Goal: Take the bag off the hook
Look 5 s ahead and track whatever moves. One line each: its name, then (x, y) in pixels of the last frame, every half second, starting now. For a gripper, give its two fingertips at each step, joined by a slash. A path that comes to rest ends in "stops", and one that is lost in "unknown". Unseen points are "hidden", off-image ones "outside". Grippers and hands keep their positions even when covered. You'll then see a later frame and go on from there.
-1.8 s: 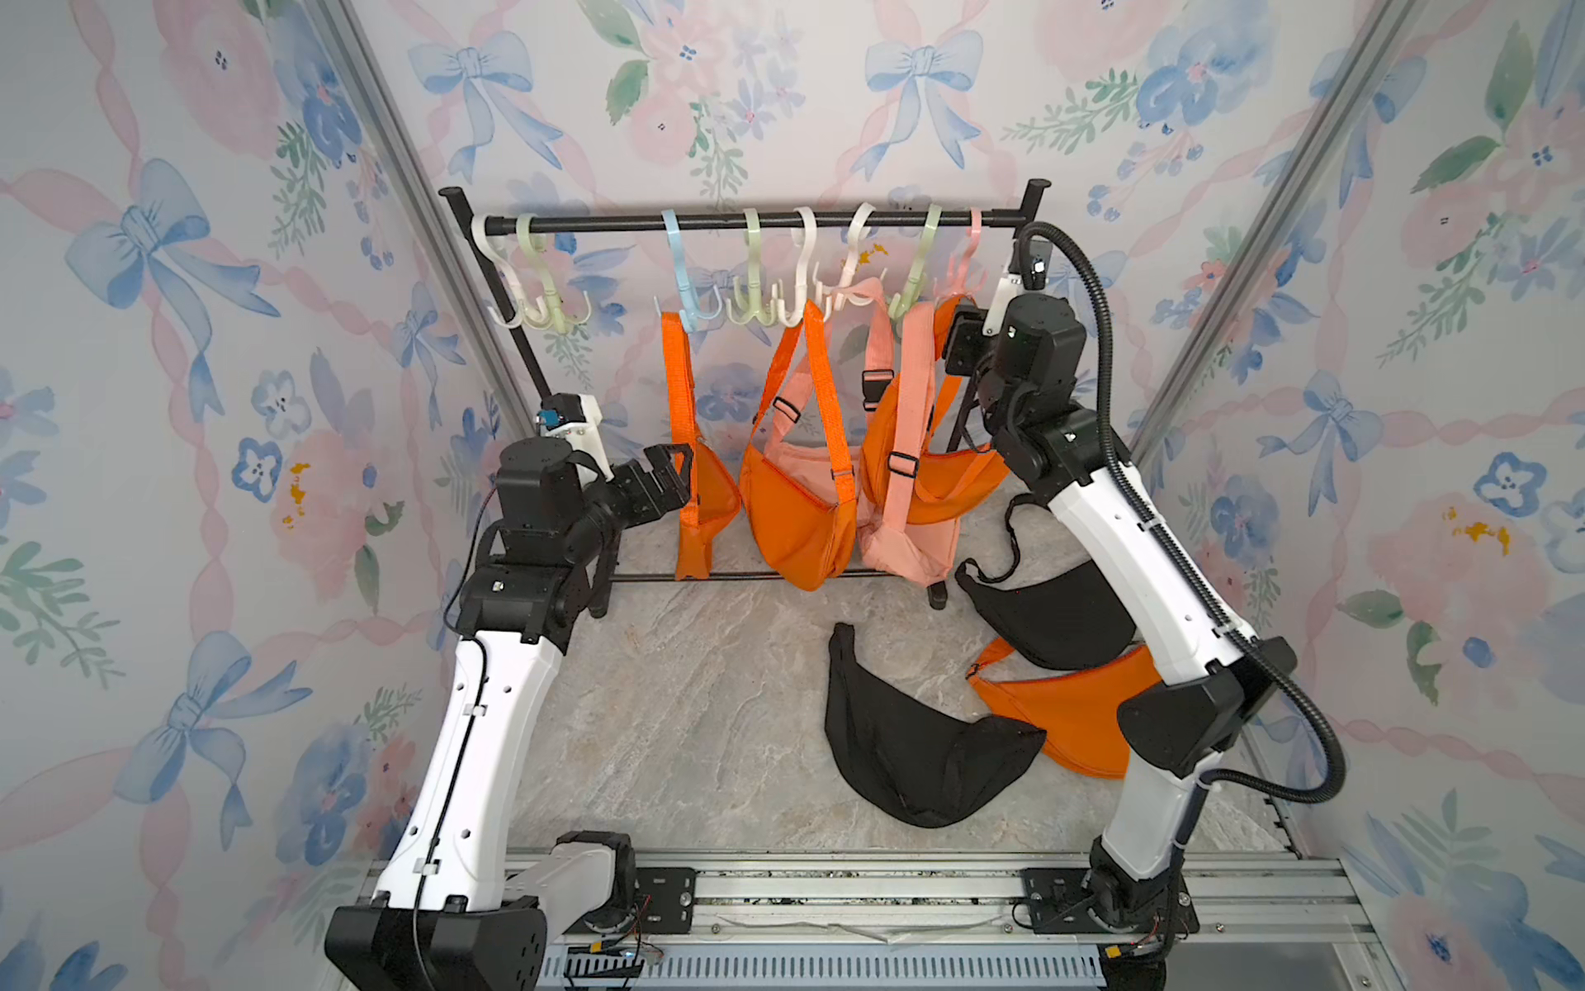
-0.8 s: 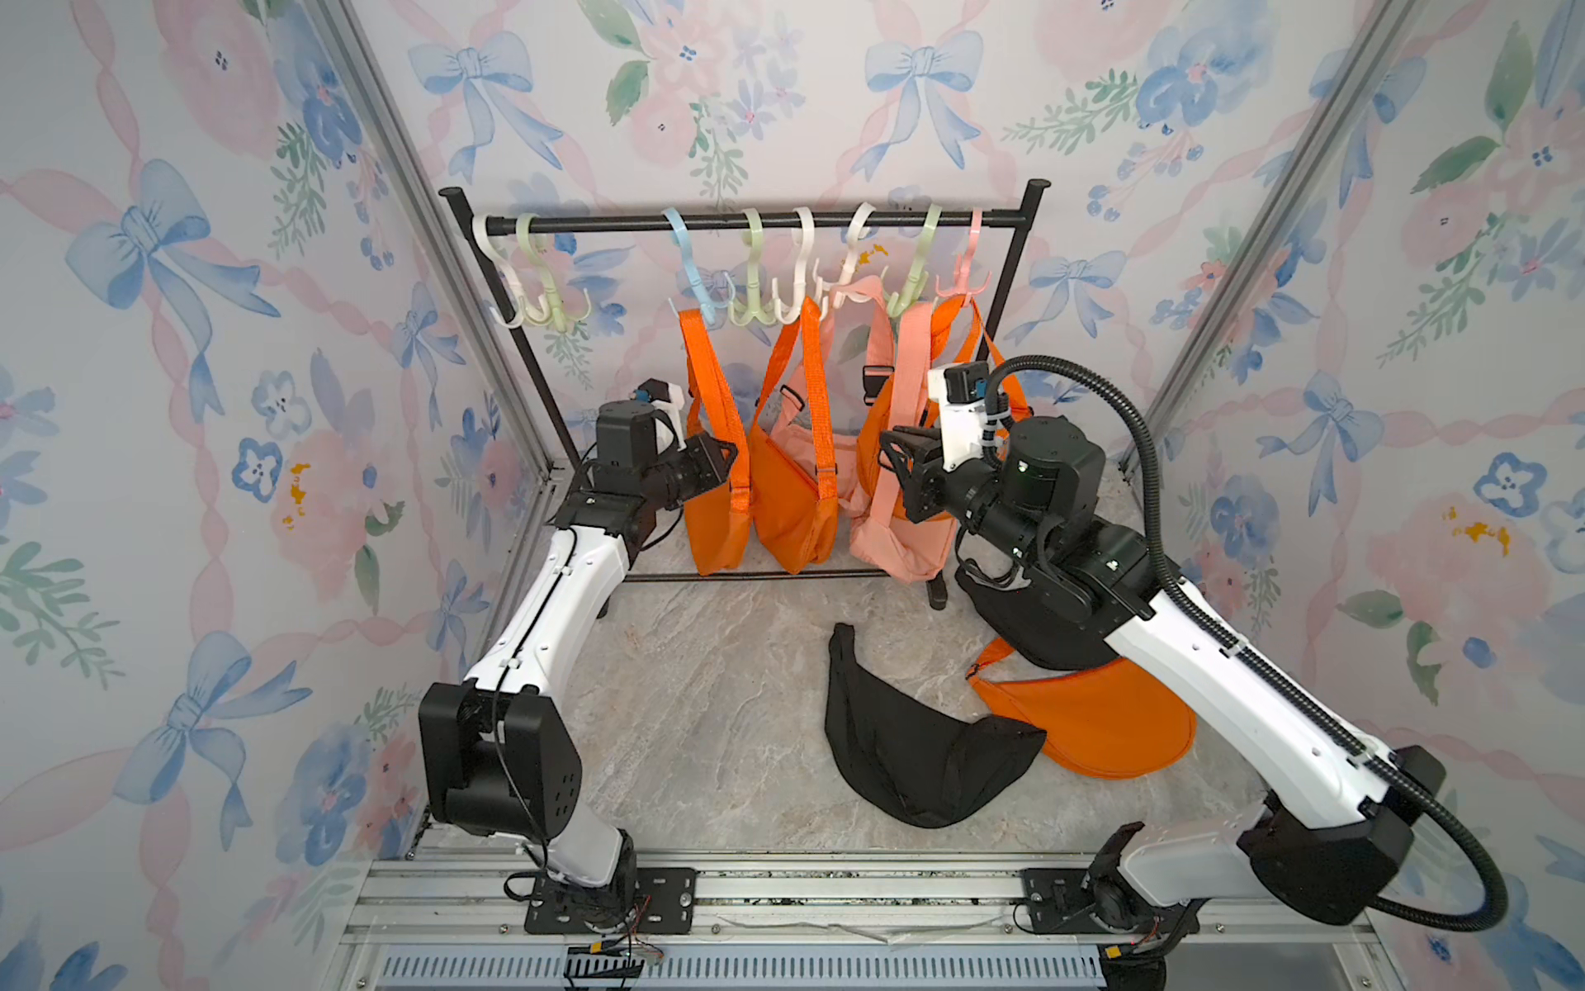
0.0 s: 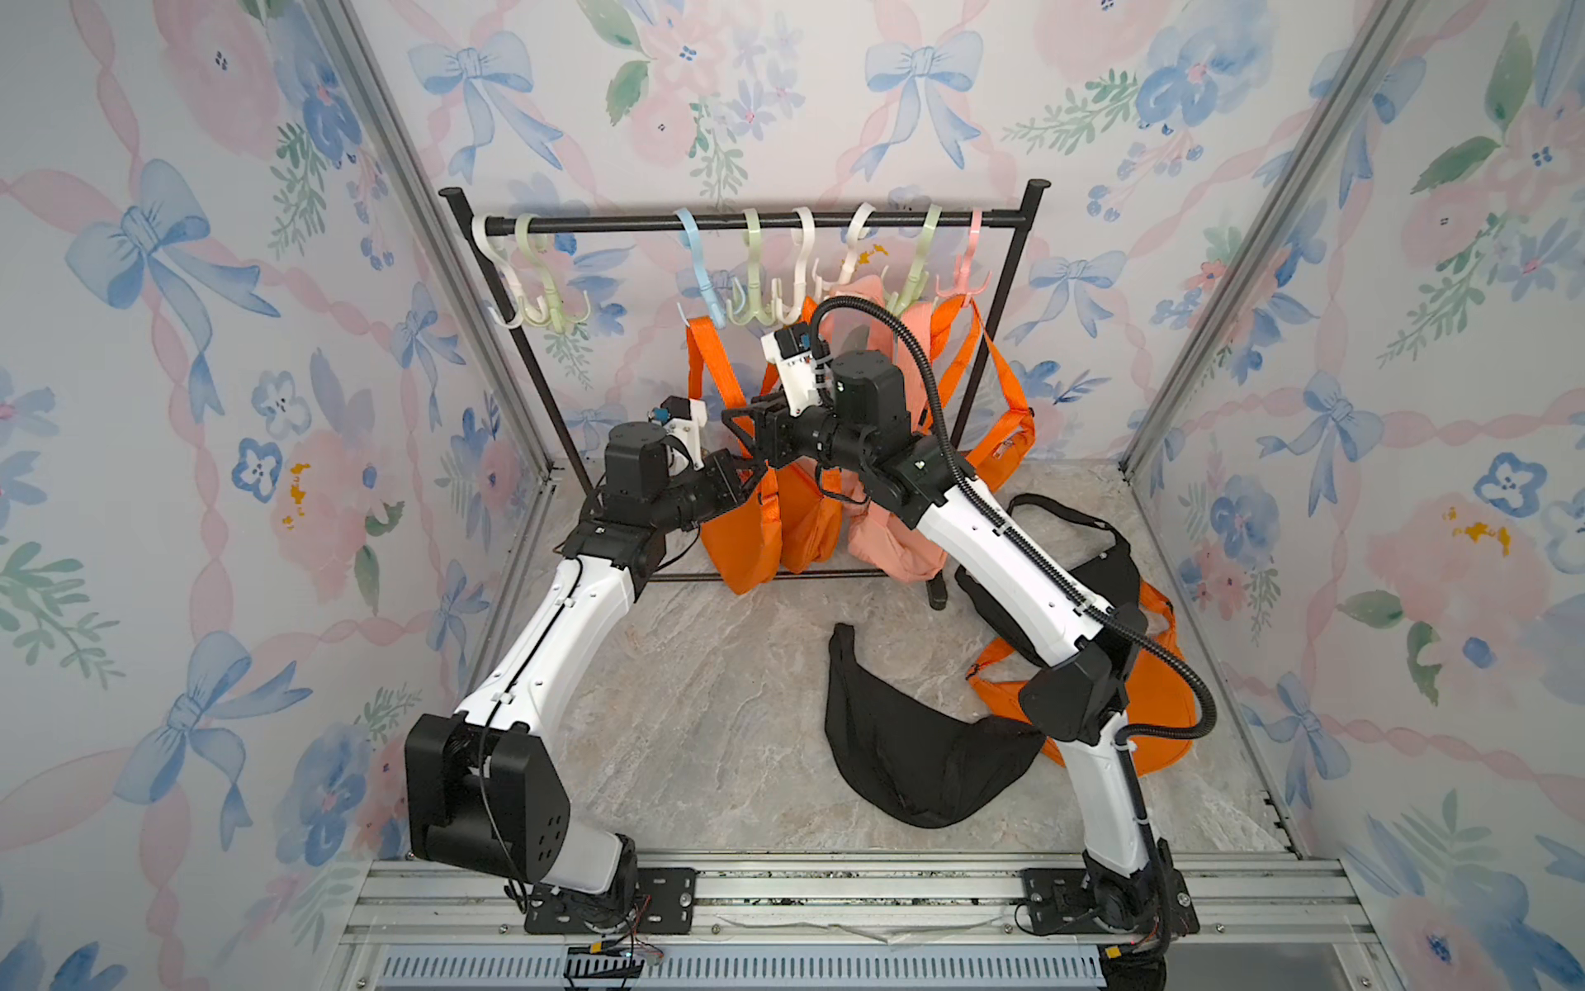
orange sling bag: (738, 508) (754, 508) (769, 508) (785, 508) (774, 495) (762, 481) (745, 482) (708, 540) (664, 451) (666, 510) (673, 477)
blue plastic hook: (703, 277) (710, 277) (716, 276) (723, 275) (714, 278) (705, 280) (699, 282) (701, 280) (623, 273) (632, 271) (644, 266)
robot's left gripper: (762, 468)/(766, 466) (760, 470)/(765, 467) (658, 480)/(705, 452) (676, 478)/(724, 451) (697, 384)/(746, 366) (712, 361)/(716, 359) (631, 279)/(639, 277) (627, 307)/(636, 305) (635, 313)/(644, 310) (624, 318)/(635, 316) (582, 329)/(598, 328)
robot's right gripper: (724, 415)/(752, 402) (718, 410)/(734, 407) (758, 401)/(759, 401) (773, 388)/(774, 388) (786, 387)/(787, 387) (787, 375)/(788, 375) (723, 365)/(724, 364) (713, 391)/(744, 369) (701, 419)/(744, 391) (682, 406)/(724, 377) (652, 392)/(689, 371)

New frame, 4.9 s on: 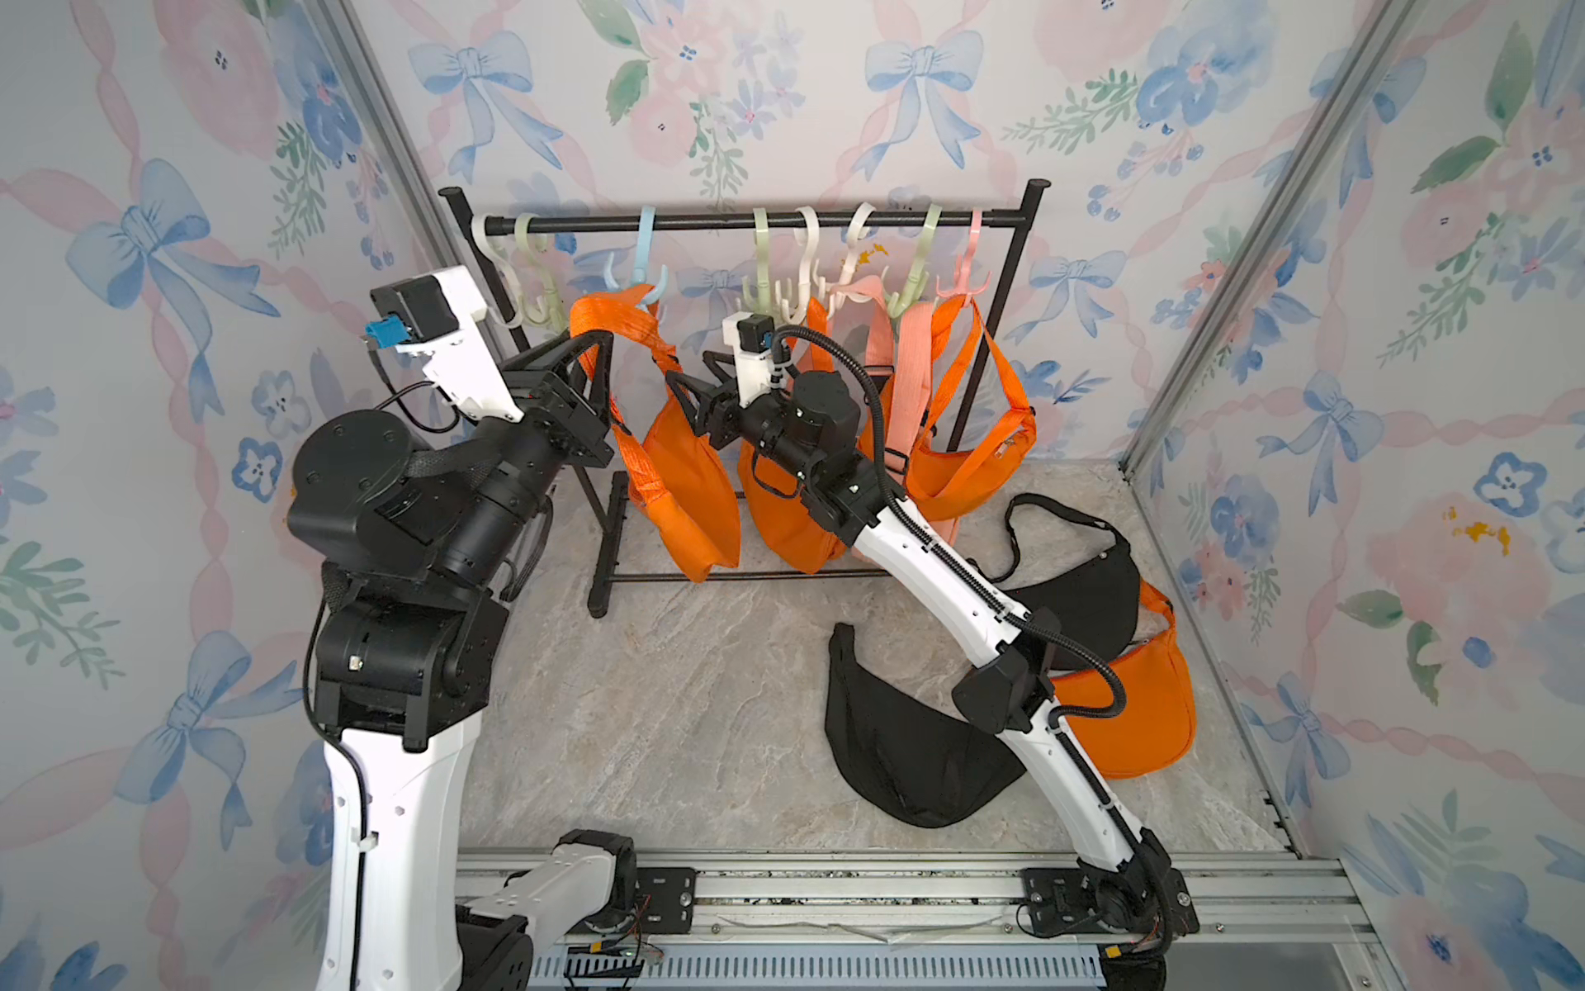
orange sling bag: (676, 471) (660, 502) (672, 500) (647, 509) (677, 445) (729, 397) (720, 421) (722, 432) (737, 442) (753, 451) (746, 436)
blue plastic hook: (641, 265) (652, 271) (651, 275) (650, 275) (668, 274) (700, 274) stops
robot's left gripper: (595, 331)/(610, 330) (616, 328)/(629, 327) (591, 324)/(607, 324) (590, 329)/(607, 329) (614, 331)/(626, 328) (616, 288)/(625, 285) (542, 264)/(560, 258) (600, 380)/(656, 355) (679, 414)/(728, 395) (668, 403)/(720, 388) (696, 409)/(712, 402)
robot's right gripper: (665, 375)/(700, 356) (618, 411)/(659, 386) (634, 430)/(672, 411) (668, 432)/(671, 431) (739, 289)/(742, 288) (771, 262)/(774, 261) (723, 275)/(725, 272) (724, 297)/(727, 295) (754, 309)/(756, 307) (766, 311)/(768, 308) (771, 311)/(773, 309)

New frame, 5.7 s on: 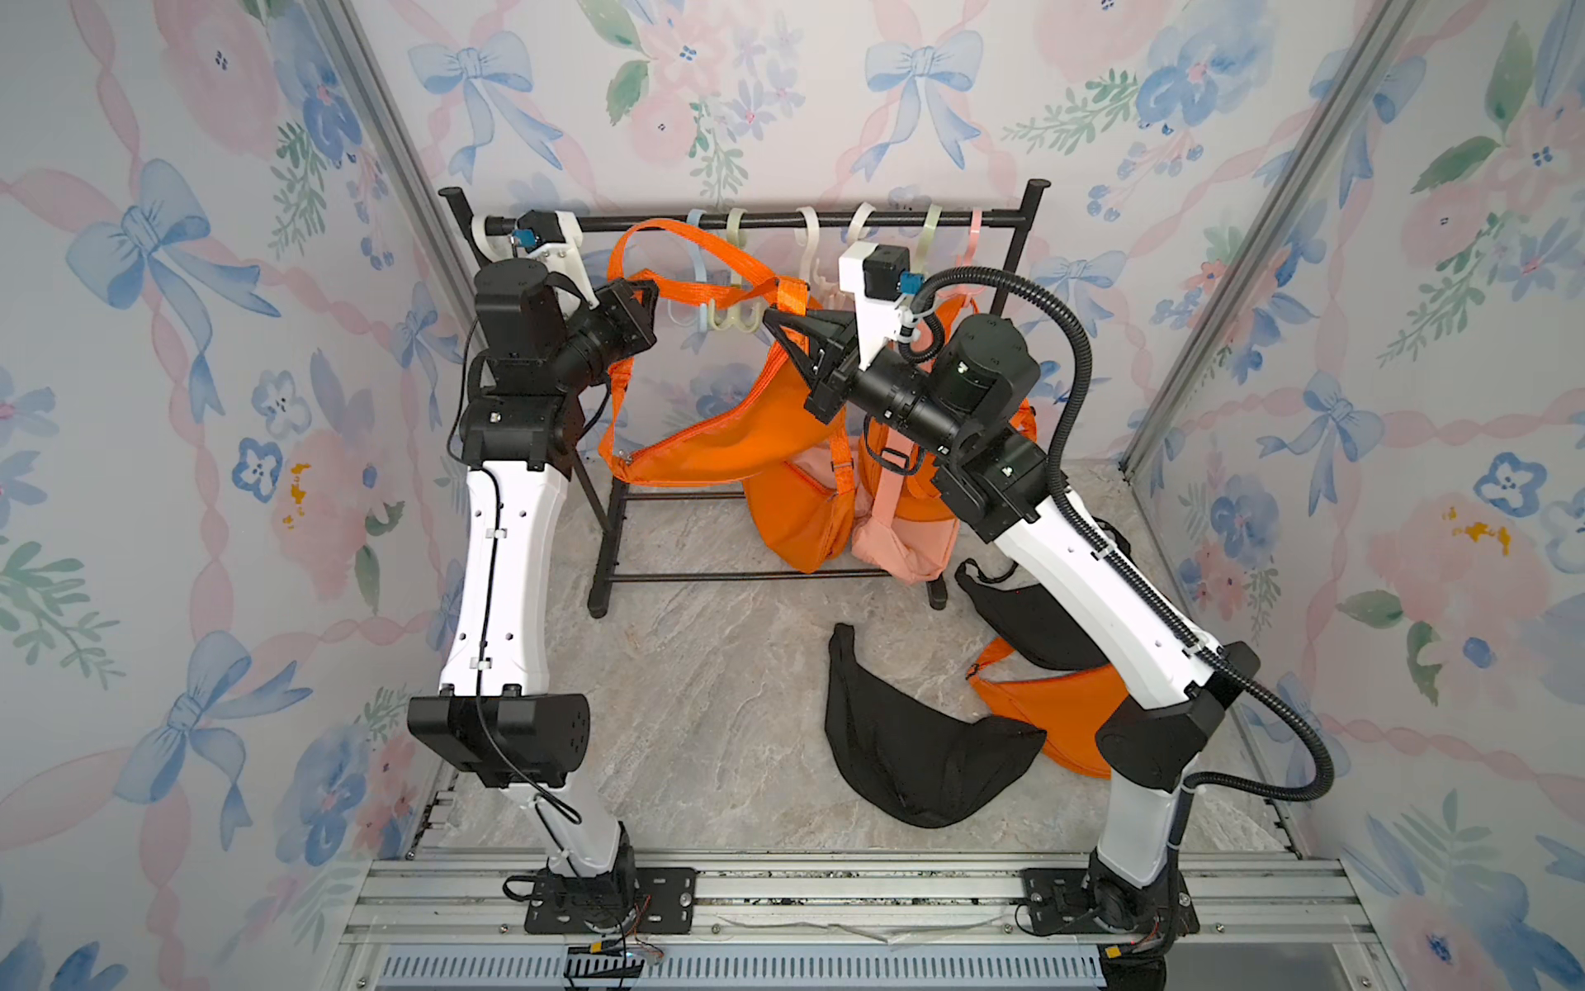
orange sling bag: (738, 416) (718, 445) (717, 497) (880, 615) (894, 650) (893, 657) stops
robot's left gripper: (652, 288)/(657, 285) (593, 228)/(600, 225) (608, 279)/(616, 277) (715, 469)/(722, 469) (786, 504)/(791, 504) (802, 528)/(808, 528) (793, 526)/(829, 524) (776, 544)/(807, 542) (789, 467)/(848, 464) (837, 421)/(843, 420) (849, 407)/(852, 406)
robot's right gripper: (767, 314)/(769, 311) (738, 313)/(741, 311) (767, 402)/(769, 399) (979, 526)/(982, 525) (994, 570)/(997, 571) (986, 606)/(989, 607) (981, 593)/(1005, 602) (1013, 593)/(1022, 596) (937, 588)/(952, 586) (898, 549)/(921, 543) (854, 456)/(886, 446)

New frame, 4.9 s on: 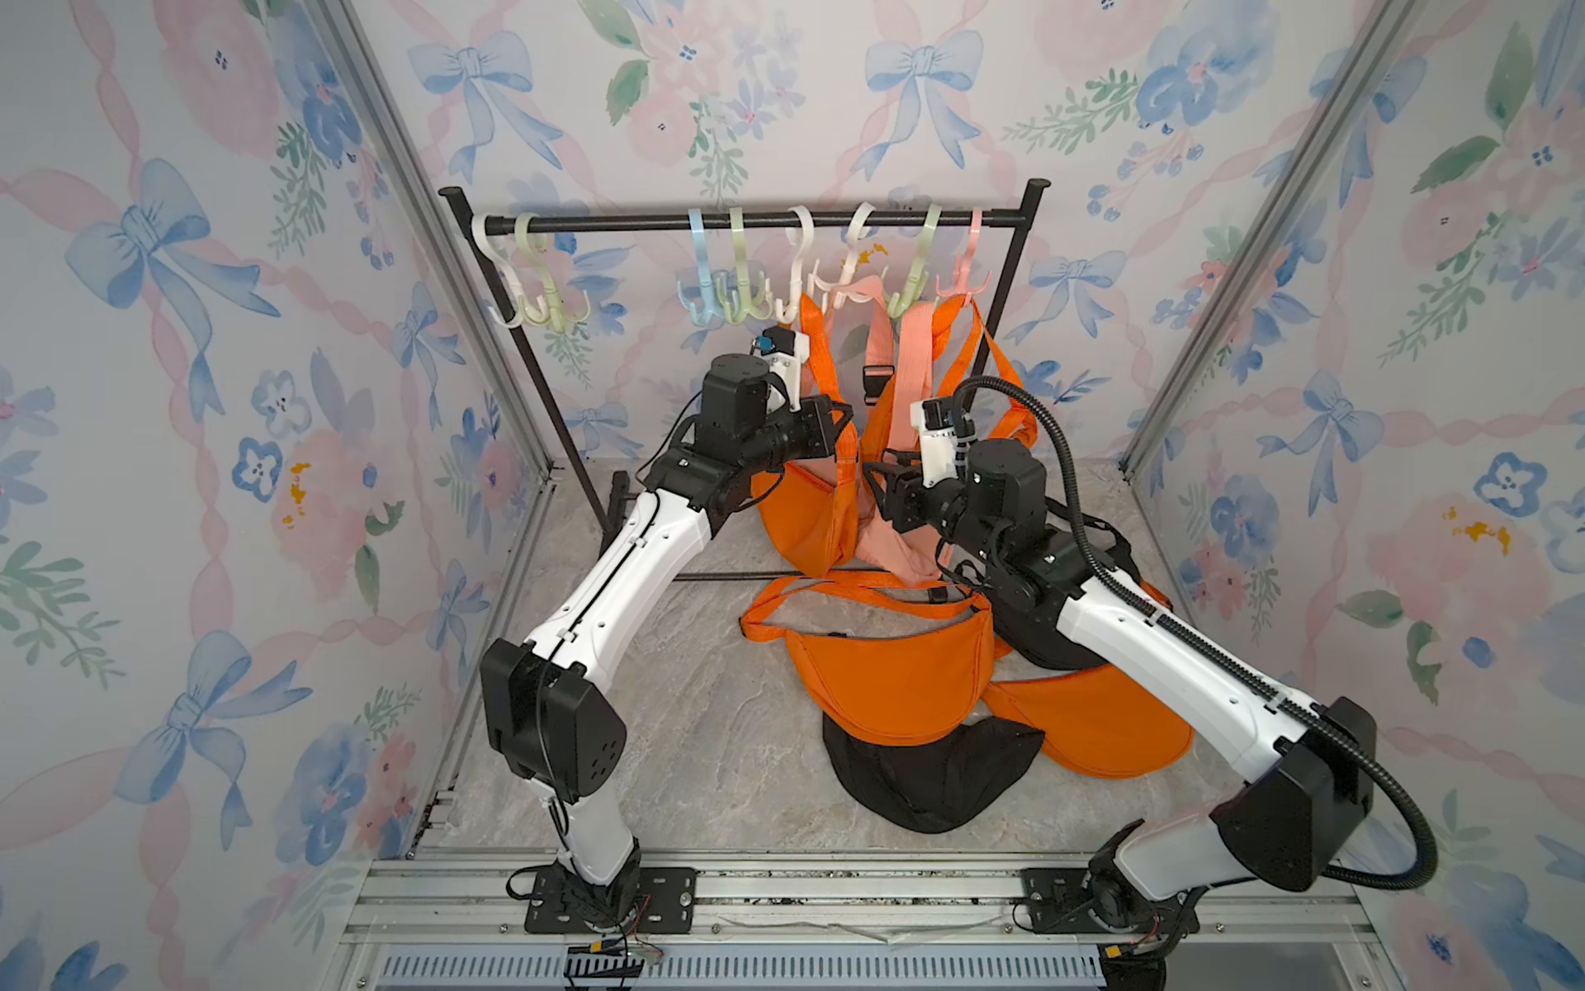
orange sling bag: (807, 491) (807, 491) (806, 488) (836, 496) (856, 498) (855, 494) (853, 469) (838, 429) (845, 424) (835, 424) (821, 442)
white plastic hook: (797, 275) (795, 275) (799, 275) (817, 275) (831, 274) (835, 273) (840, 270) (839, 268) (826, 275) stops
robot's left gripper: (848, 412)/(852, 411) (854, 401)/(857, 401) (856, 402)/(874, 399) (726, 408)/(785, 393) (766, 425)/(814, 415) (796, 401)/(797, 401) (789, 367)/(791, 367) (796, 322)/(798, 322) (764, 332)/(766, 331) (768, 342)/(770, 342) (742, 359)/(796, 348)
robot's right gripper: (863, 467)/(896, 457) (832, 427)/(860, 417) (831, 428)/(833, 428) (904, 423)/(906, 423) (928, 419)/(929, 419) (928, 419)/(929, 419) (927, 406)/(928, 406) (880, 303)/(881, 303) (922, 291)/(924, 291) (885, 312)/(886, 311) (859, 327)/(860, 326)

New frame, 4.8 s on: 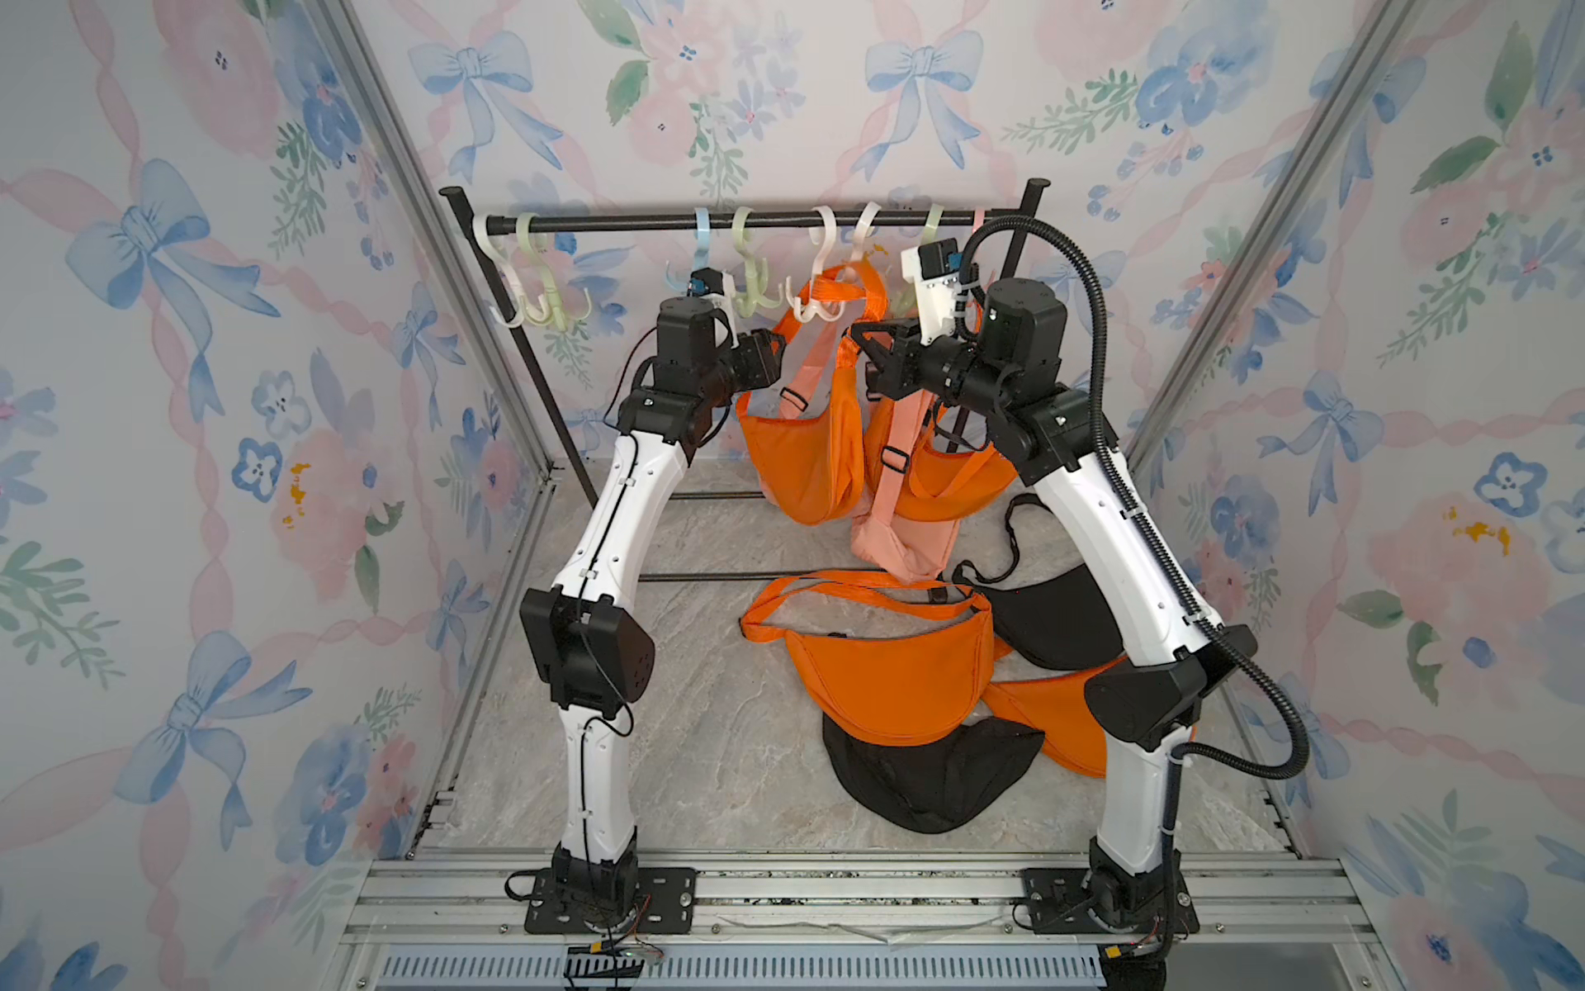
orange sling bag: (807, 431) (842, 459) (842, 461) (842, 459) (817, 434) (795, 394) (810, 384) (830, 384) (844, 366) (836, 379) (829, 371)
blue plastic hook: (701, 275) (701, 275) (701, 275) (673, 273) (654, 273) stops
white plastic hook: (817, 273) (817, 275) (815, 275) (789, 273) (758, 273) (763, 275) (755, 275) (768, 275) (770, 275) (768, 275) (756, 270)
robot's left gripper: (756, 347)/(786, 341) (747, 345)/(812, 338) (768, 332)/(834, 327) (751, 300)/(776, 292) (724, 299)/(742, 292) (726, 317)/(744, 312) (708, 317)/(724, 312) (643, 313)/(668, 303) (724, 349)/(786, 341) (758, 331)/(794, 328) (743, 299)/(760, 297)
robot's right gripper: (855, 329)/(856, 328) (875, 324)/(877, 324) (882, 325)/(884, 324) (898, 343)/(899, 343) (840, 288)/(841, 288) (837, 256)/(838, 257) (832, 241)/(834, 241) (876, 221)/(878, 221) (887, 194)/(889, 194) (872, 211)/(874, 211) (864, 209)/(866, 209)

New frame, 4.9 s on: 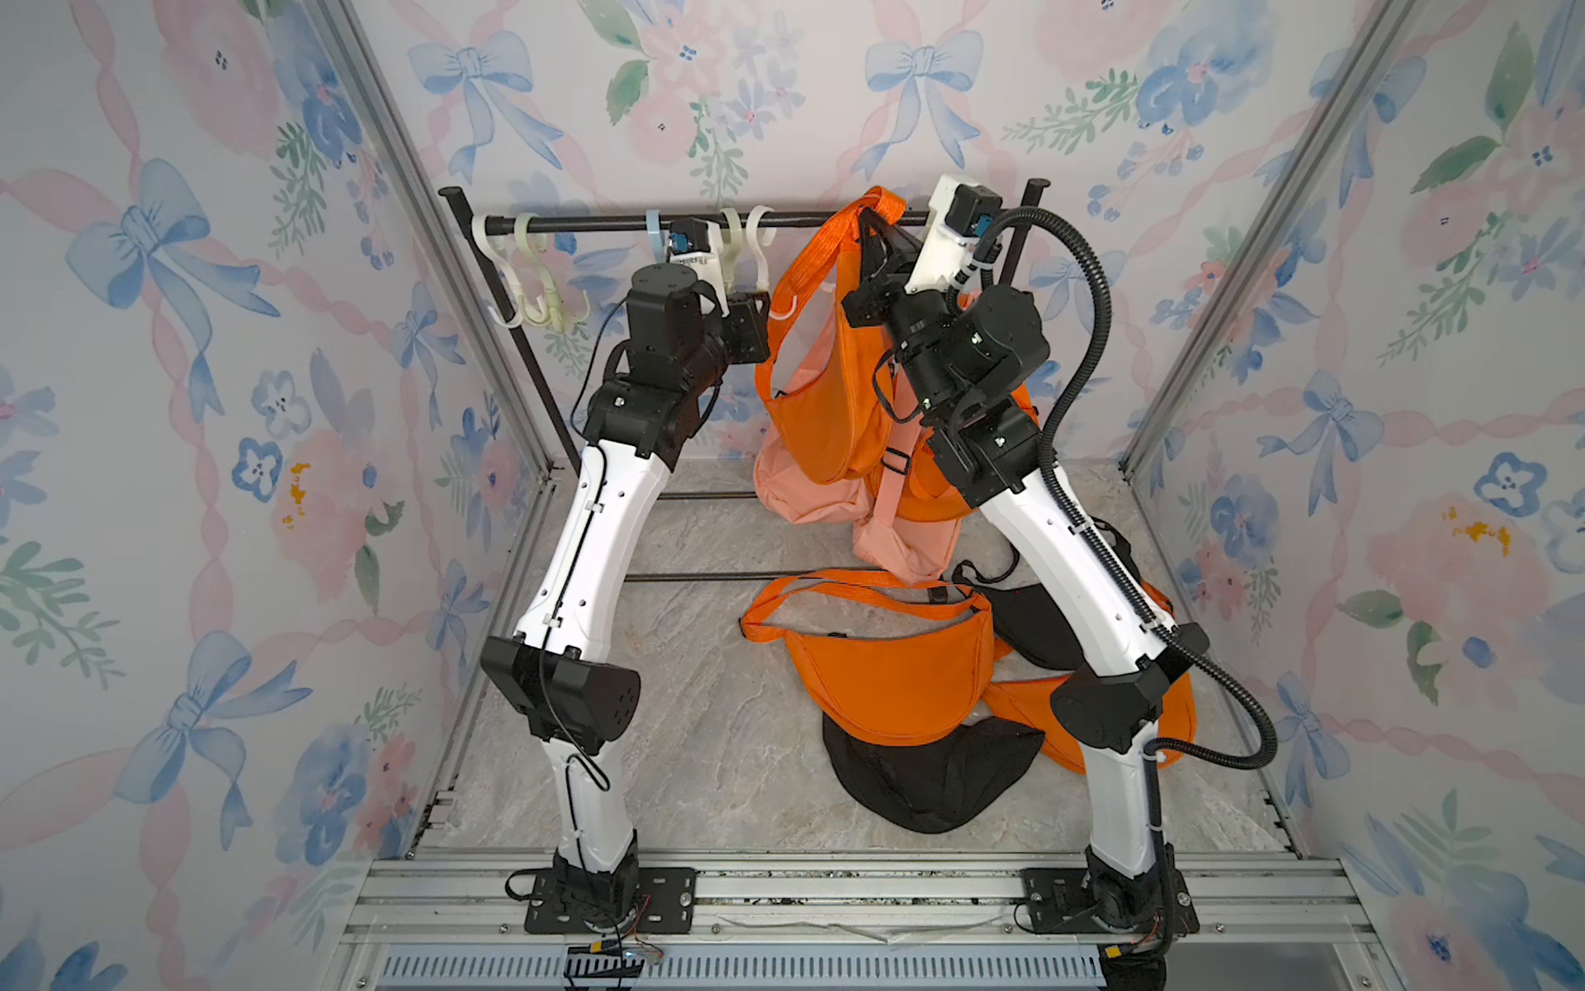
orange sling bag: (830, 372) (825, 364) (785, 404) (832, 508) (712, 570) (689, 614) (706, 627) stops
white plastic hook: (760, 270) (731, 270) stops
green plastic hook: (731, 273) (696, 273) stops
robot's left gripper: (748, 300)/(768, 298) (711, 290)/(727, 288) (674, 327)/(740, 315) (585, 412)/(660, 394) (539, 471)/(616, 442) (554, 487)/(629, 458) (597, 503)/(667, 480) (690, 489)/(751, 475) (743, 451)/(799, 441) (744, 441)/(748, 440) (682, 429)/(718, 416)
robot's right gripper: (863, 213)/(866, 213) (851, 194)/(853, 194) (800, 281)/(802, 281) (836, 366)/(838, 365) (705, 499)/(707, 498) (805, 542)/(807, 542) (797, 556)/(824, 556) (862, 537)/(917, 529) (909, 524)/(950, 519) (895, 529)/(936, 523) (876, 511)/(917, 505)

